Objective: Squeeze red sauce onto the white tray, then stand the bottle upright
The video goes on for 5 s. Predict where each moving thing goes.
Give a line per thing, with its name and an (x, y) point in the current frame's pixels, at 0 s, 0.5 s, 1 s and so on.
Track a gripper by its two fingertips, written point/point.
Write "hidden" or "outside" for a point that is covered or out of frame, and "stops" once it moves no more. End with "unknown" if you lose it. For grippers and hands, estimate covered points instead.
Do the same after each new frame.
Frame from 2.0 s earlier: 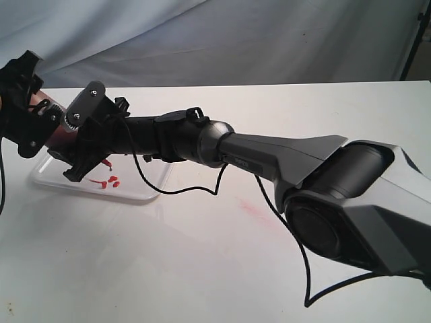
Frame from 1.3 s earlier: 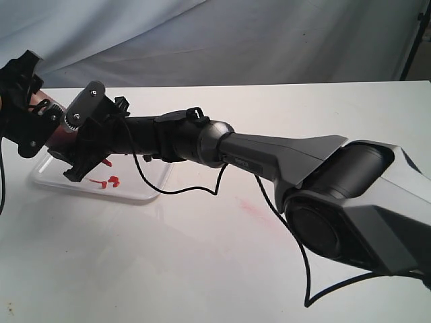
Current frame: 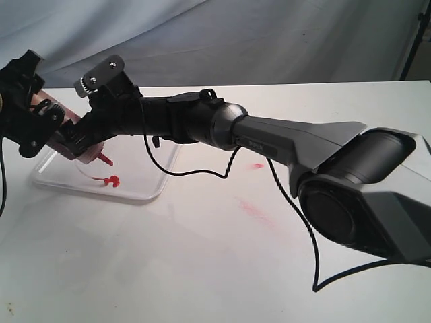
robot's left gripper: (37, 83)/(12, 115) (31, 82)/(5, 113) (31, 82)/(5, 113) (31, 82)/(5, 113) (31, 82)/(5, 113) (31, 82)/(5, 113) (30, 82)/(3, 112) (31, 81)/(4, 112) (31, 81)/(4, 112) (31, 81)/(5, 112) (35, 82)/(9, 112)
robot's right gripper: (47, 132)/(89, 102) (47, 132)/(88, 101) (47, 132)/(89, 101) (57, 120)/(99, 99) (77, 120)/(114, 101) (62, 144)/(95, 117) (39, 157)/(69, 115) (45, 141)/(69, 114) (44, 142)/(68, 115) (39, 142)/(81, 107) (74, 141)/(110, 111)

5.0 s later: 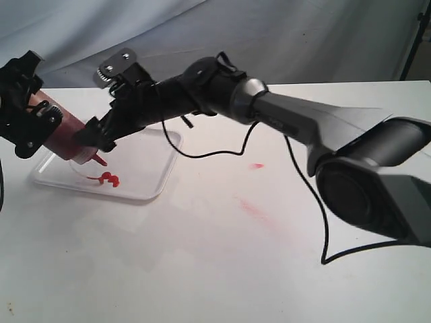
red sauce squeeze bottle: (63, 129) (64, 125) (67, 120) (75, 105) (92, 86) (106, 74) (107, 67) (122, 93) (148, 108) (176, 117) (205, 132)
robot's left gripper: (35, 82)/(9, 112) (32, 82)/(9, 115) (21, 106)/(13, 146) (27, 65)/(40, 110) (61, 92)/(82, 134) (92, 84)/(121, 124) (99, 76)/(132, 115) (122, 118)/(148, 151) (159, 132)/(184, 170) (170, 138)/(193, 172) (196, 159)/(212, 192)
robot's right gripper: (74, 141)/(110, 111) (145, 118)/(169, 109) (161, 107)/(174, 100) (170, 110)/(170, 110) (172, 115)/(172, 115) (230, 88)/(230, 88) (243, 80)/(243, 80) (266, 73)/(266, 73) (244, 135)/(257, 126) (199, 163)/(237, 120) (192, 161)/(220, 124)

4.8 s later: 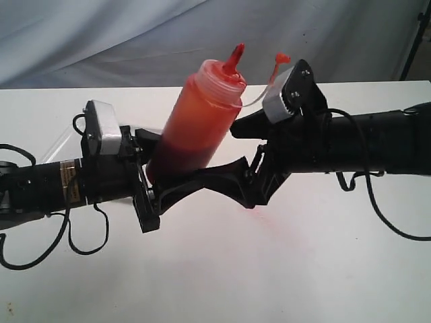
red sauce squeeze bottle: (197, 125) (217, 143) (221, 166) (230, 179) (238, 185) (240, 186) (242, 188) (243, 189) (244, 187) (242, 188) (240, 193)
robot's left gripper: (190, 144)/(208, 178) (230, 158)/(246, 191) (233, 185)/(246, 218) (245, 197)/(259, 230) (251, 206)/(265, 238) (252, 204)/(268, 235) (253, 202)/(271, 235) (259, 195)/(281, 242) (218, 177)/(229, 223) (179, 156)/(186, 199) (173, 151)/(179, 193)
robot's right gripper: (197, 176)/(229, 131) (201, 159)/(223, 130) (208, 184)/(229, 157) (218, 198)/(236, 169) (225, 206)/(242, 177) (227, 207)/(244, 177) (228, 206)/(246, 176) (232, 208)/(250, 178) (232, 203)/(251, 174) (229, 200)/(249, 173) (224, 213)/(245, 176)

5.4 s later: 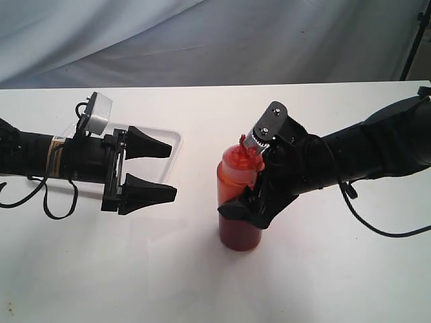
red sauce squeeze bottle: (240, 199) (240, 201) (235, 214) (233, 217) (232, 212) (237, 212) stops
robot's left gripper: (173, 151)/(179, 193) (173, 151)/(179, 193) (173, 151)/(179, 193) (173, 152)/(179, 194) (172, 172)/(173, 213) (128, 138)/(136, 170) (112, 79)/(128, 113) (99, 44)/(118, 81) (100, 36)/(119, 63) (113, 18)/(113, 18) (132, 17)/(132, 17)
robot's right gripper: (222, 214)/(247, 176) (220, 216)/(250, 174) (223, 244)/(248, 199) (243, 249)/(266, 198) (261, 202)/(296, 156) (297, 149)/(346, 123) (363, 51)/outside (369, 45)/outside stops

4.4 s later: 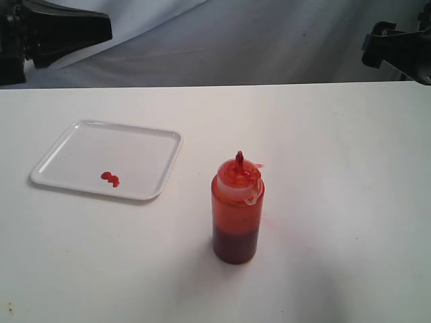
robot's left gripper: (115, 23)/(115, 23) (122, 22)/(122, 22) (27, 21)/(27, 21) outside outside outside outside outside outside stops

